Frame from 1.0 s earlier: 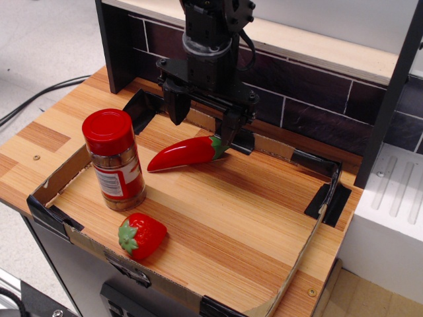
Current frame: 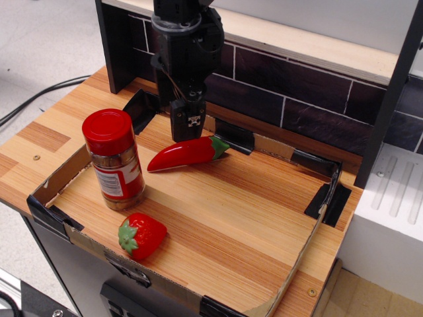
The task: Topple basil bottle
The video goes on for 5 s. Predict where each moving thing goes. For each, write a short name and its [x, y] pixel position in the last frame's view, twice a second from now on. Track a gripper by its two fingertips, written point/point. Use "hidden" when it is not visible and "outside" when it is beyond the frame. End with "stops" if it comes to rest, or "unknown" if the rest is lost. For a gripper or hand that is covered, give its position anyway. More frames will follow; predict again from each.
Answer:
red-capped basil bottle: [115, 161] [115, 161] [115, 161] [112, 160] [106, 157] [110, 164] [133, 162] [157, 174] [183, 178] [221, 200] [230, 212]
black robot gripper: [169, 111]/[188, 141] [157, 110]/[157, 146] [141, 119]/[136, 157] [124, 117]/[116, 151] [104, 128]/[96, 153] [118, 133]/[109, 160] [147, 135]/[144, 163] [192, 154]/[194, 184] [221, 162]/[226, 195] [263, 191]/[270, 225] [278, 201]/[286, 246]

